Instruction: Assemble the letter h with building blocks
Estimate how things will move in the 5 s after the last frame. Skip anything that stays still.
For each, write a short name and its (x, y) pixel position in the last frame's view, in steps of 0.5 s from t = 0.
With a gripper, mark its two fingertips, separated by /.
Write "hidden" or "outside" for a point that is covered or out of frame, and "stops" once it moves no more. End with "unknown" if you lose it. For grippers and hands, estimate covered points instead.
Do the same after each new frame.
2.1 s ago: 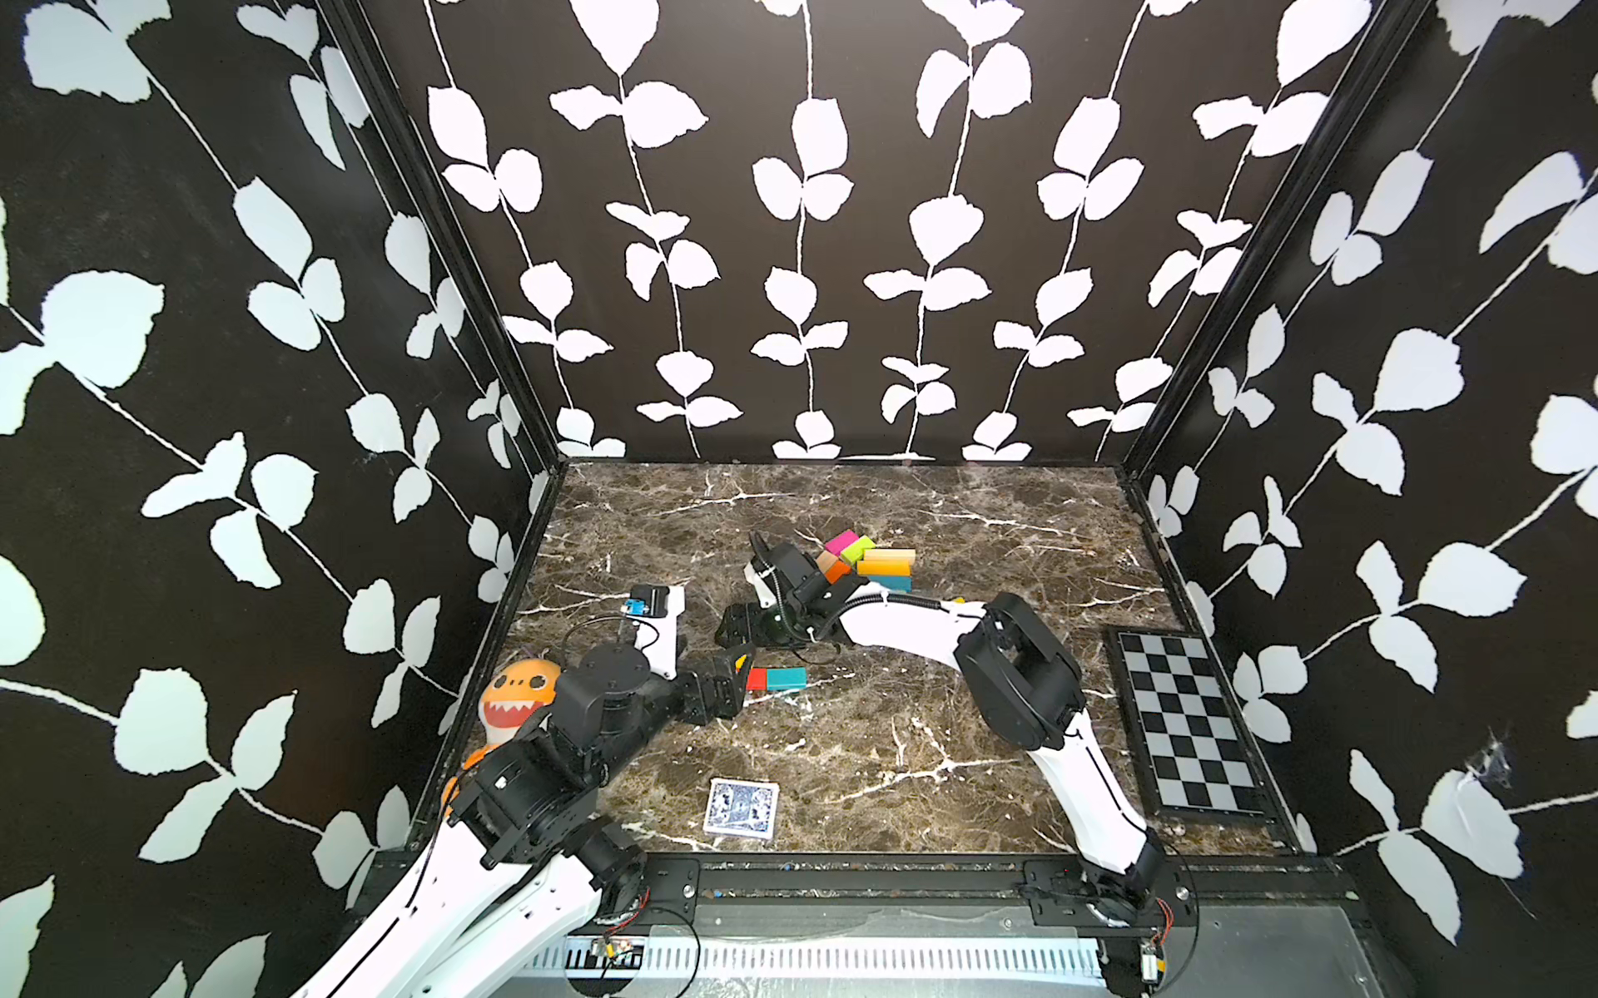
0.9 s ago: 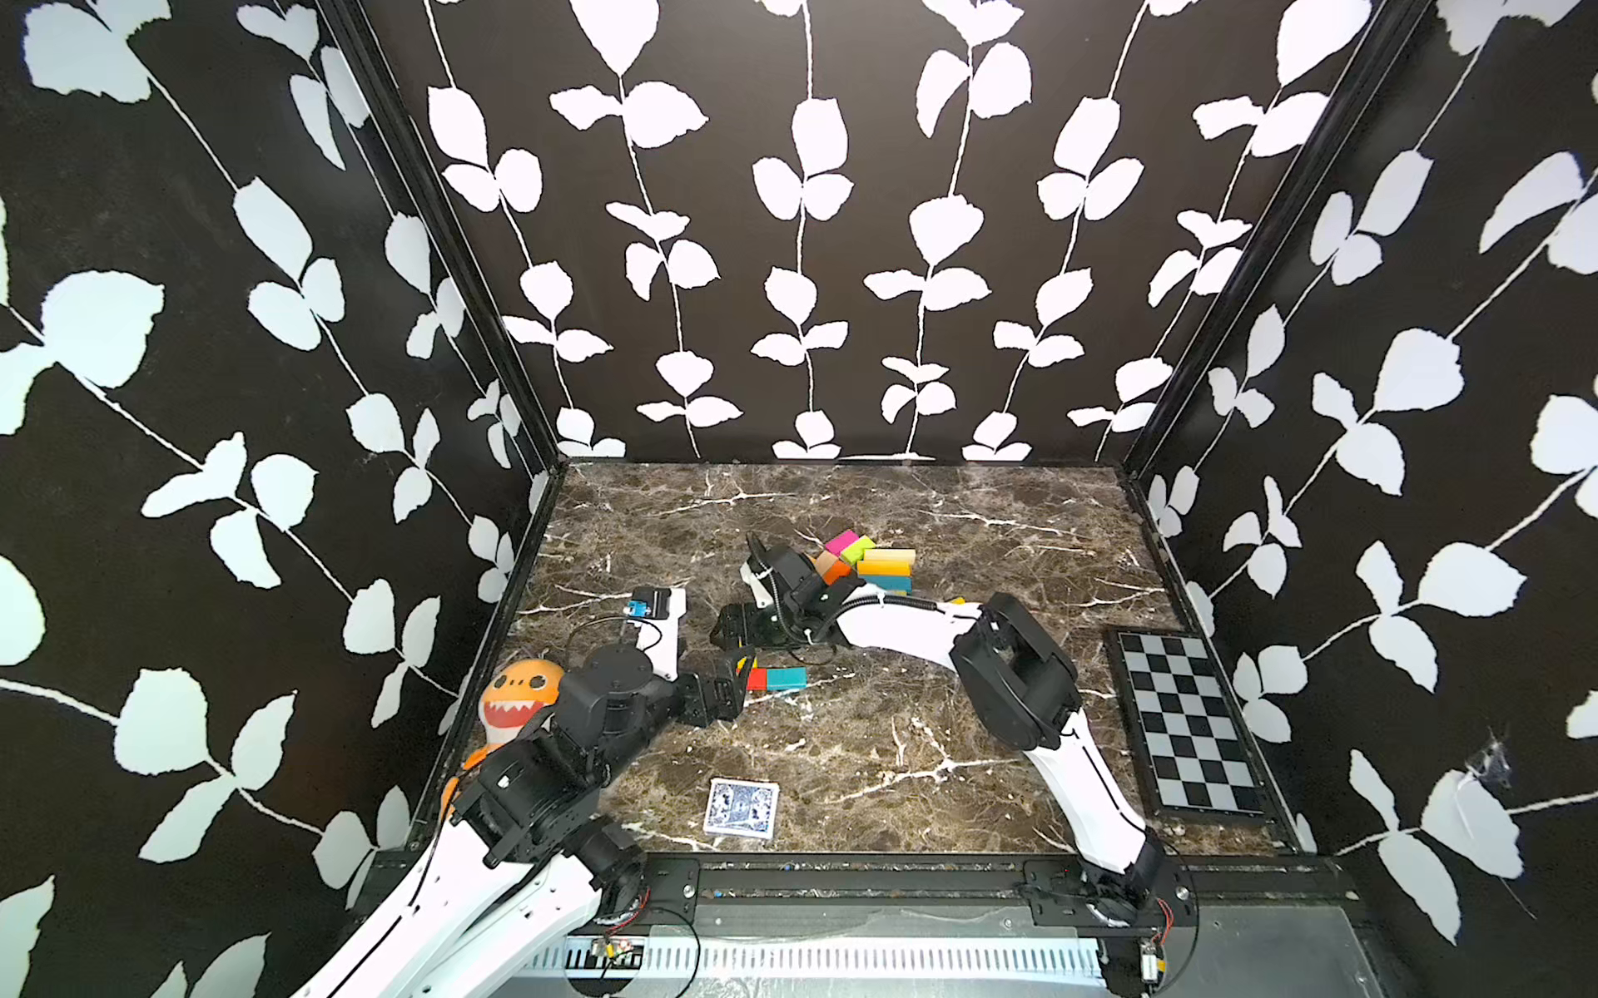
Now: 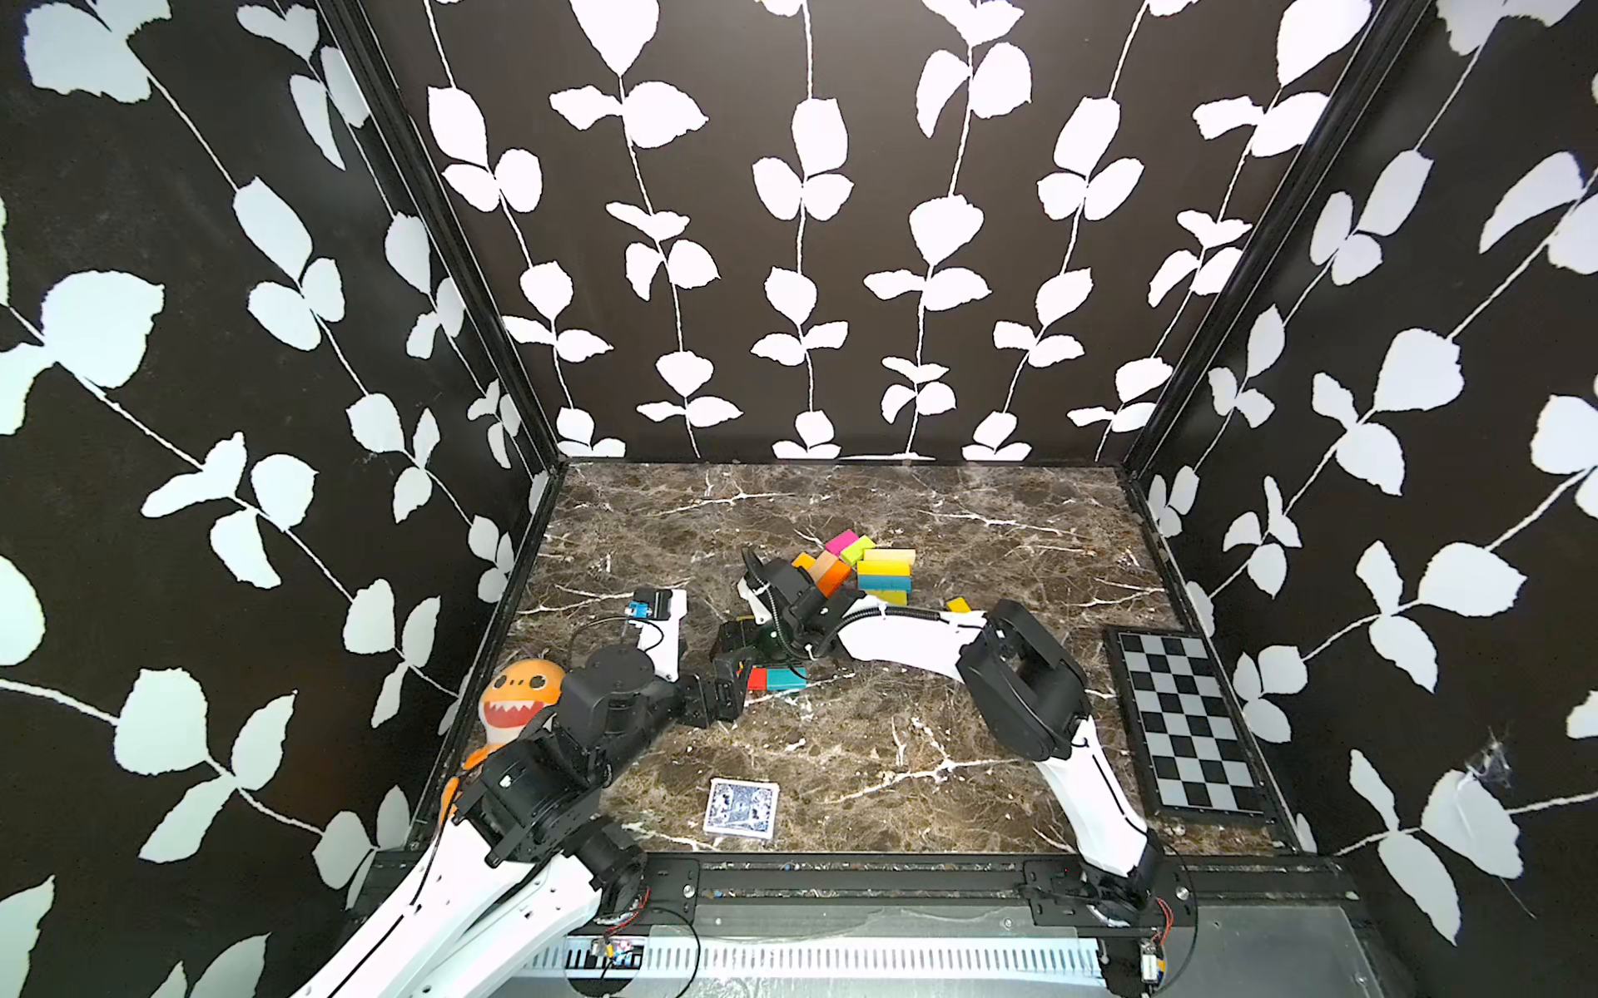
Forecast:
robot's left gripper: (689, 643)/(752, 652) (689, 645)/(752, 653) (690, 645)/(753, 654) (703, 643)/(767, 651) (782, 606)/(827, 610) (777, 581)/(818, 588) (810, 609)/(851, 623) (804, 602)/(842, 615) (815, 592)/(849, 606) (825, 591)/(845, 600) (826, 604)/(841, 610)
robot's right gripper: (710, 660)/(752, 661) (709, 659)/(751, 660) (711, 652)/(754, 654) (780, 590)/(823, 592) (862, 648)/(908, 648) (891, 652)/(936, 655) (911, 644)/(956, 652) (919, 641)/(964, 650) stops

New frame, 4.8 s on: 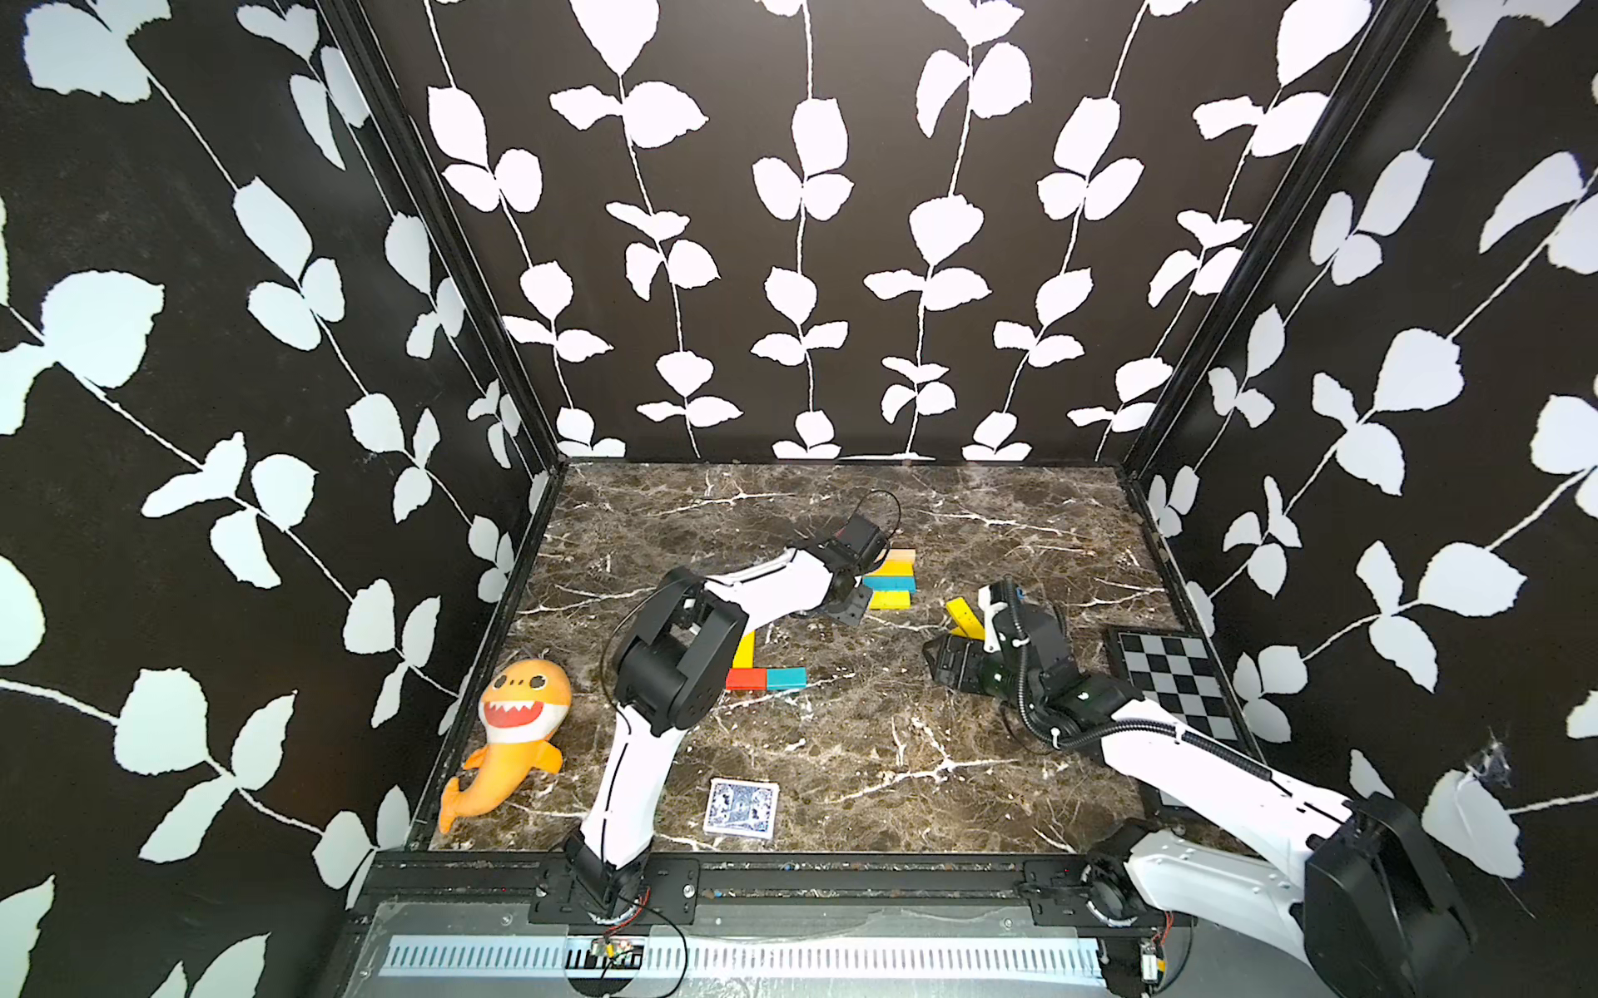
robot's left gripper: (831, 602)/(846, 608) (785, 649)/(802, 654) (732, 730)/(750, 731) (720, 737)/(738, 738) (723, 733)/(741, 734) (722, 732)/(739, 732) (707, 735)/(751, 736) (715, 728)/(773, 722) (711, 749)/(770, 736) stops

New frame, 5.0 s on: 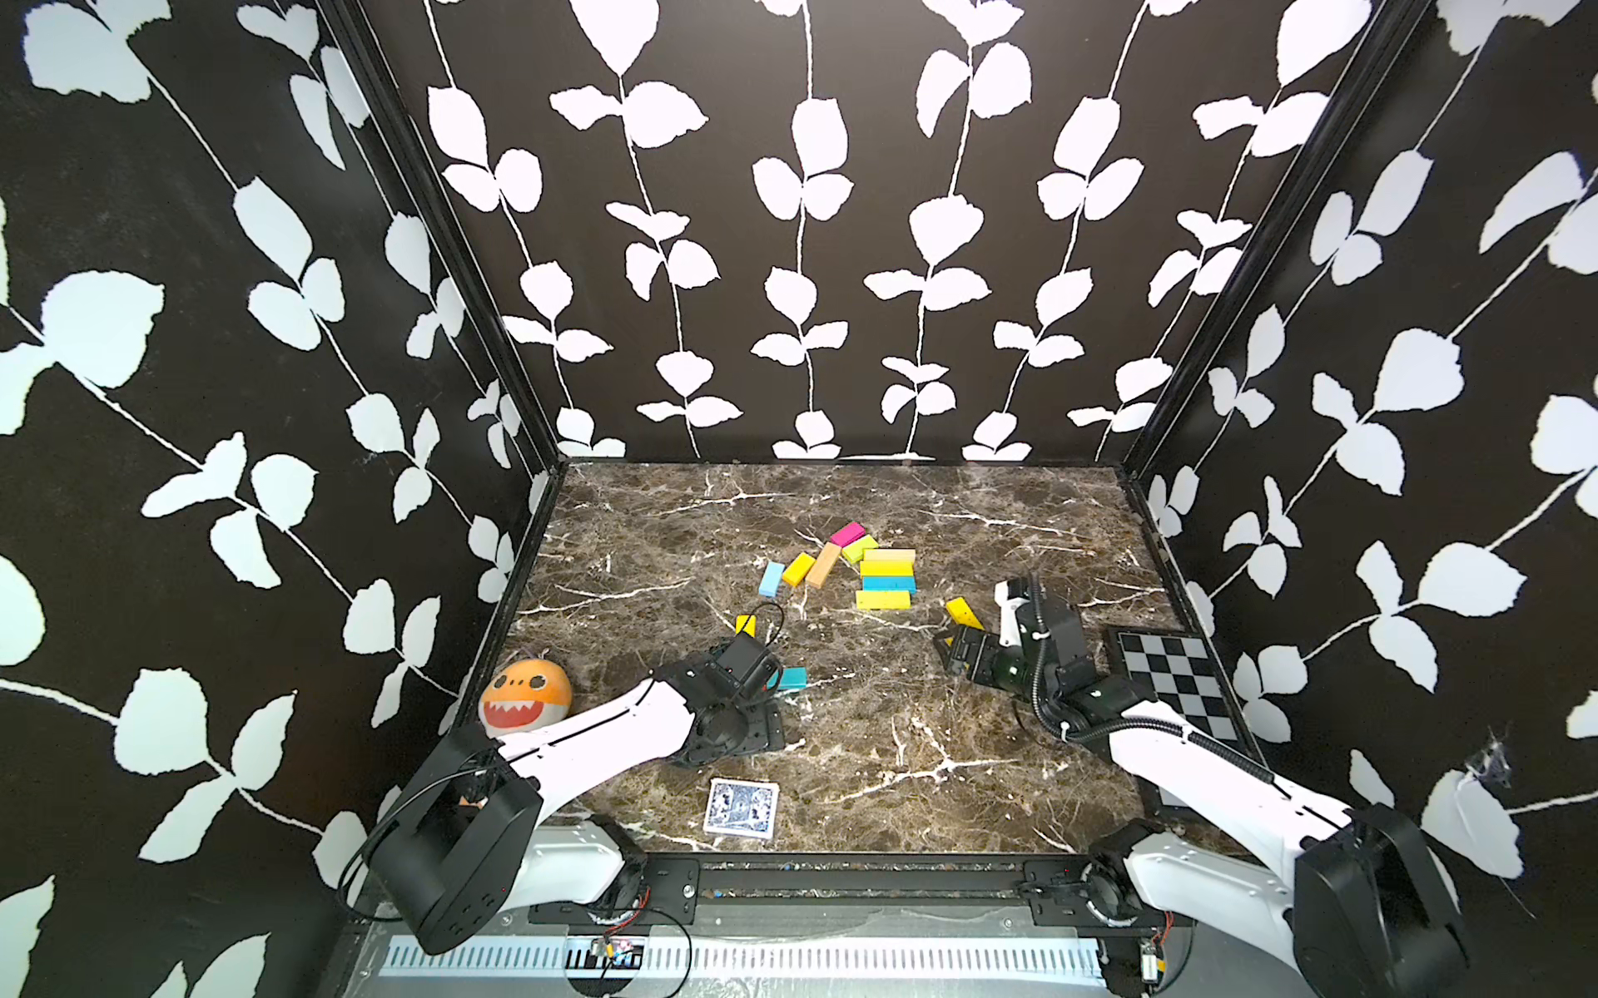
yellow block: hidden hidden (969, 656) (969, 656) (967, 658) (947, 659) (915, 668) (884, 684) (815, 708) (797, 728) (793, 728)
robot's left gripper: (717, 749)/(775, 736) (706, 726)/(769, 714) (738, 645)/(801, 647) (762, 665)/(820, 672) (766, 673)/(822, 681) (764, 673)/(820, 682) (763, 671)/(819, 681) (742, 654)/(799, 663) (714, 658)/(775, 668) (654, 653)/(717, 654) (623, 649)/(686, 647)
robot's right gripper: (936, 638)/(979, 652) (937, 641)/(980, 656) (922, 620)/(962, 631) (933, 638)/(979, 647) (941, 655)/(985, 657) (920, 665)/(950, 664) (929, 660)/(944, 661) (869, 684)/(885, 685) (786, 719)/(803, 719) (784, 729)/(800, 730) (782, 734)/(798, 735)

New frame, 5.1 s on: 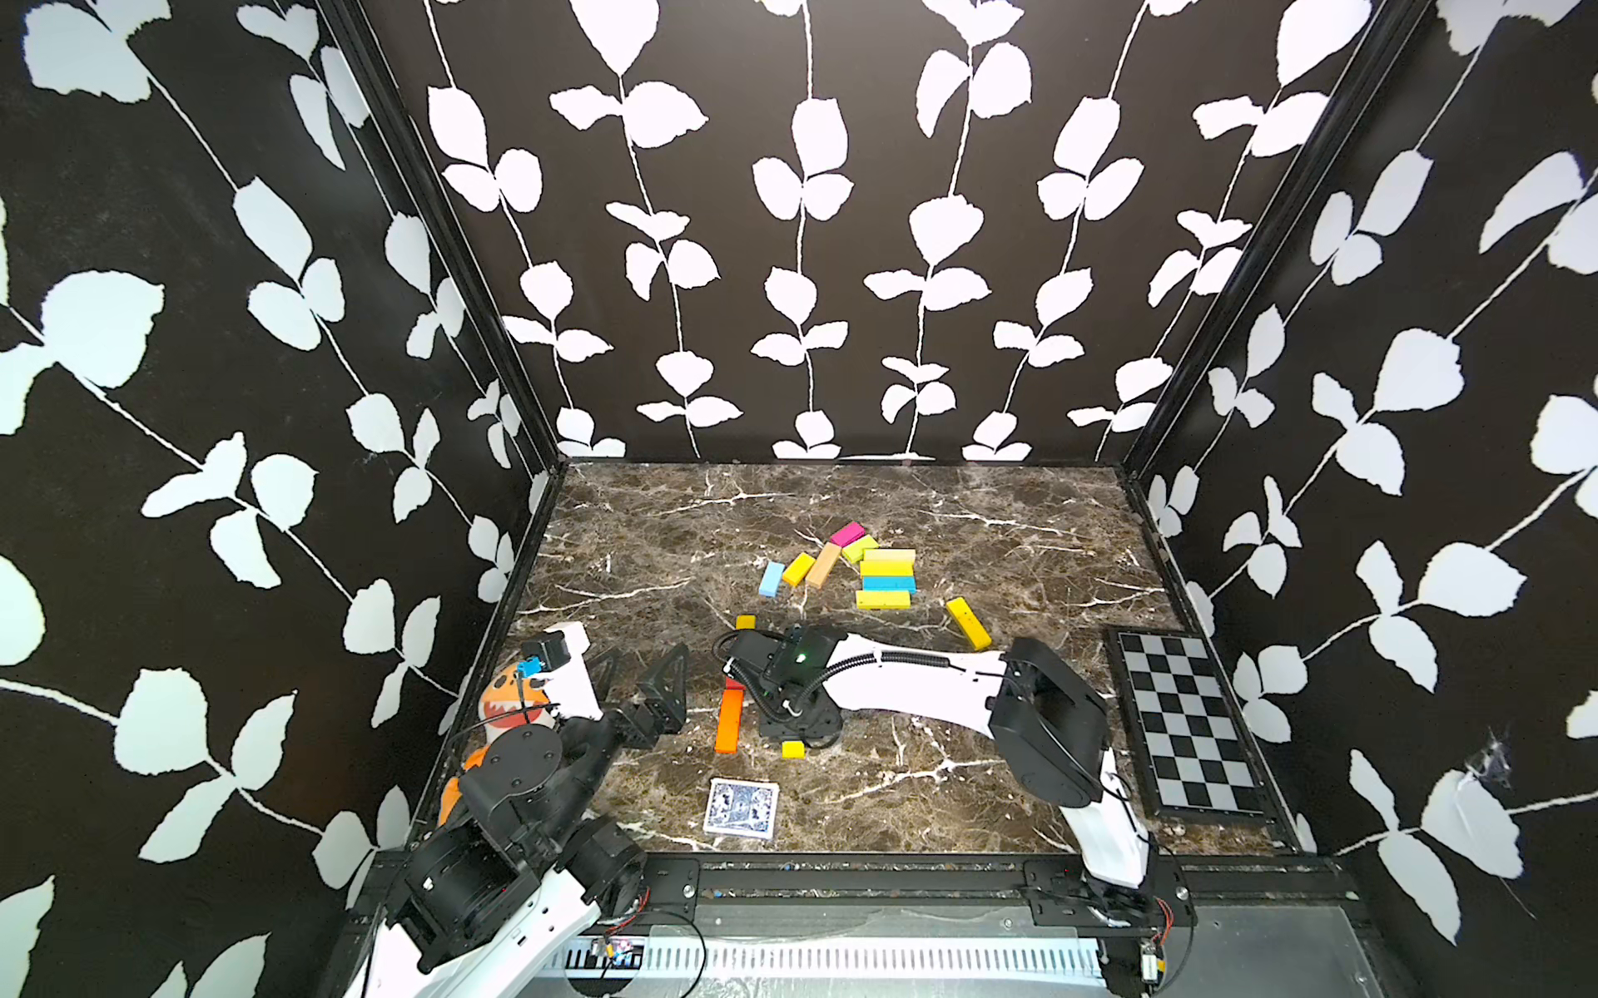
robot's right gripper: (781, 731)/(797, 732) (782, 728)/(801, 729) (781, 724)/(801, 726) (774, 721)/(807, 724) (779, 715)/(804, 718) (770, 711)/(812, 713) (740, 736)/(794, 729) (728, 786)/(780, 772) stops

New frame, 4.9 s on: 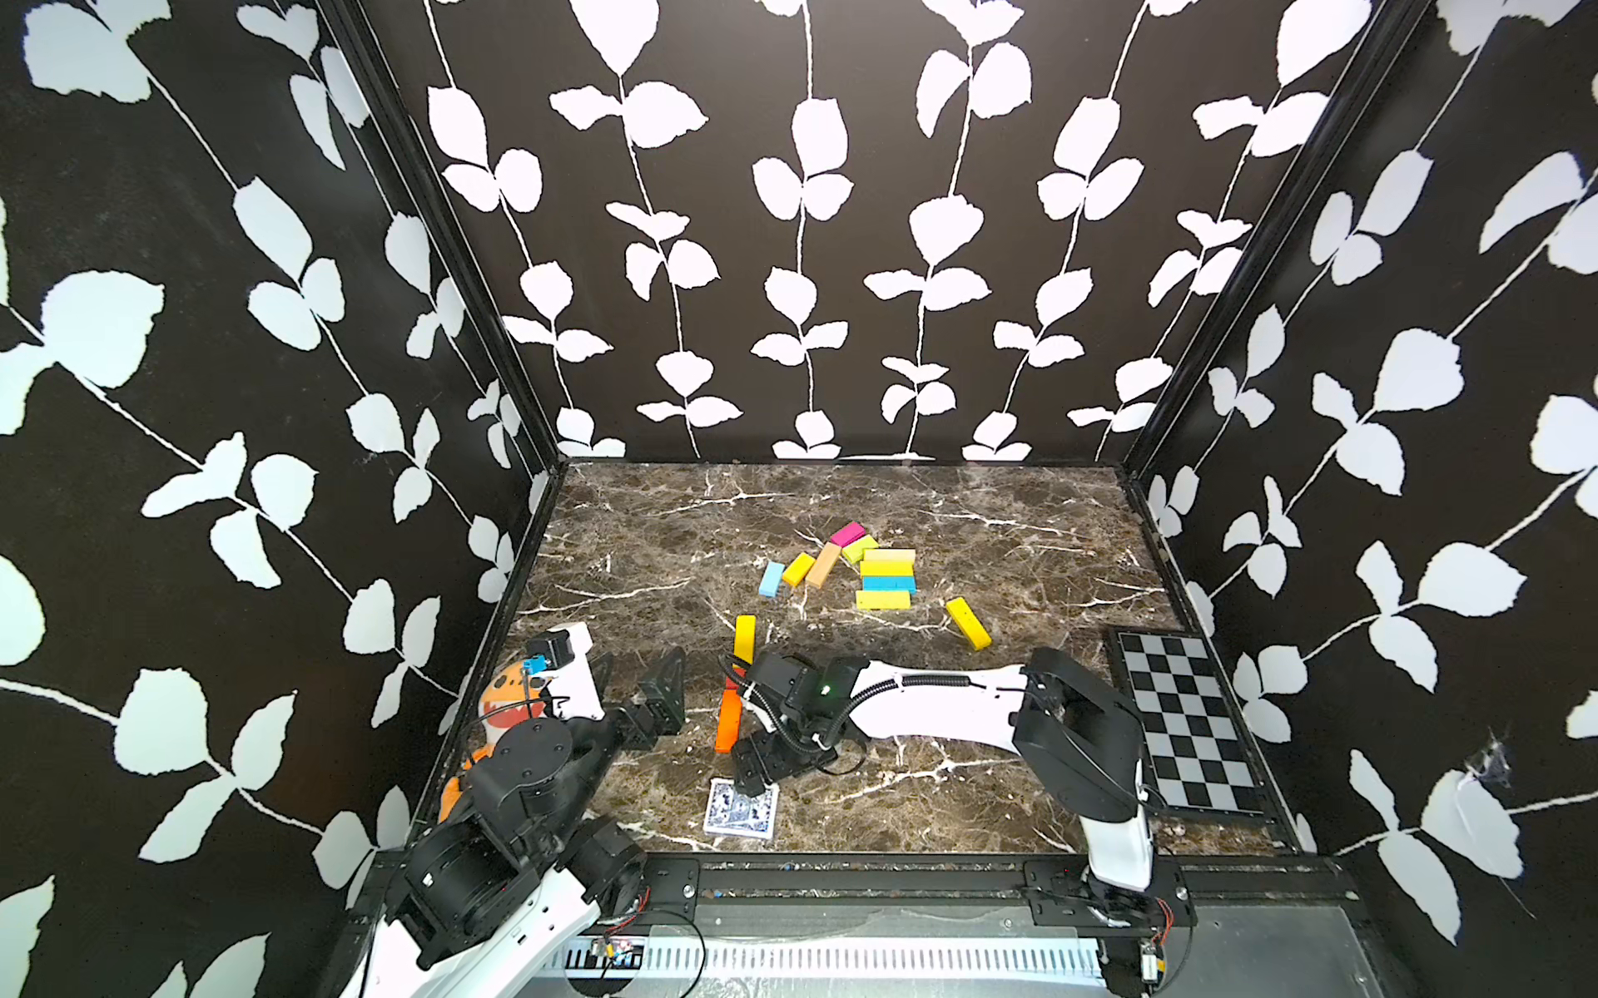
robot's left gripper: (617, 654)/(682, 650) (617, 654)/(683, 650) (618, 657)/(683, 653) (626, 654)/(693, 650) (646, 648)/(712, 646) stops
robot's right gripper: (737, 790)/(789, 773) (739, 782)/(789, 764) (732, 757)/(782, 737) (792, 639)/(838, 631) (794, 636)/(838, 622) (792, 648)/(835, 629) (797, 658)/(838, 638) (798, 661)/(841, 640) (804, 653)/(853, 636) (775, 646)/(821, 630) (775, 650)/(817, 628)

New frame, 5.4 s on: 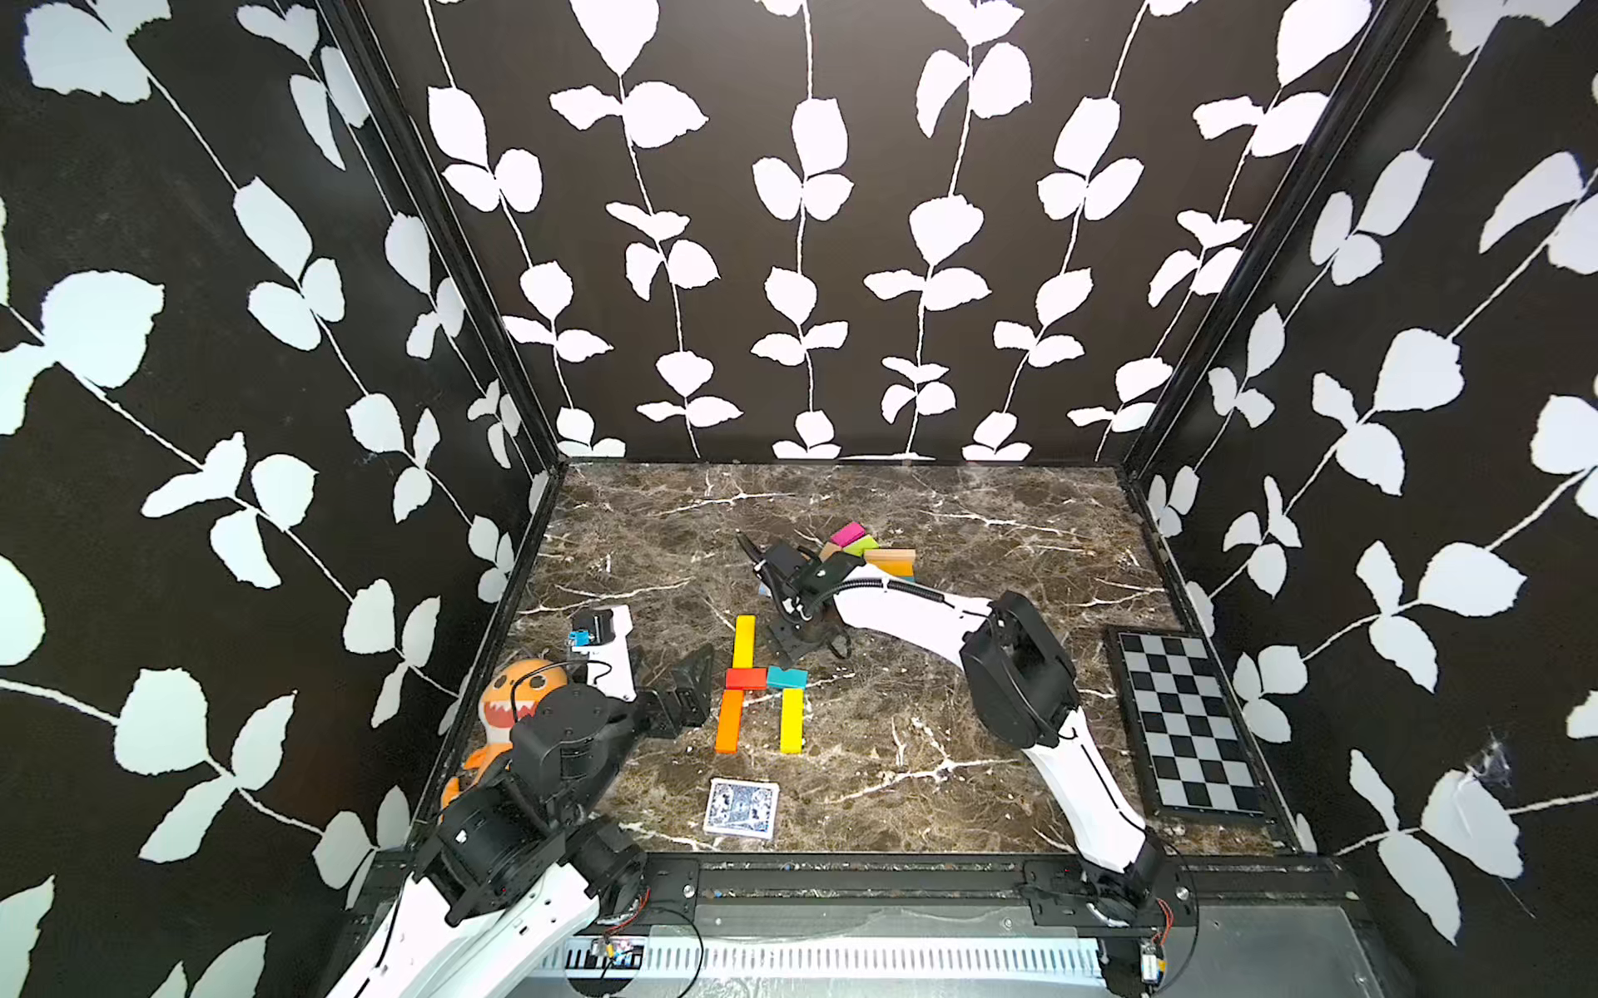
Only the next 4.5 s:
robot's left gripper: (647, 649)/(712, 648) (646, 649)/(712, 648) (646, 649)/(712, 648) (646, 650)/(711, 649) (645, 650)/(710, 649) (644, 650)/(710, 650) (642, 651)/(707, 650) (640, 653)/(705, 652) (670, 650)/(735, 652) (769, 602)/(823, 606)
robot's right gripper: (776, 656)/(817, 633) (773, 664)/(812, 638) (771, 652)/(815, 628) (775, 661)/(822, 658) (765, 665)/(807, 678) (763, 672)/(805, 687) (760, 678)/(802, 692) (761, 678)/(804, 691) (806, 651)/(856, 653) (865, 670)/(917, 668)

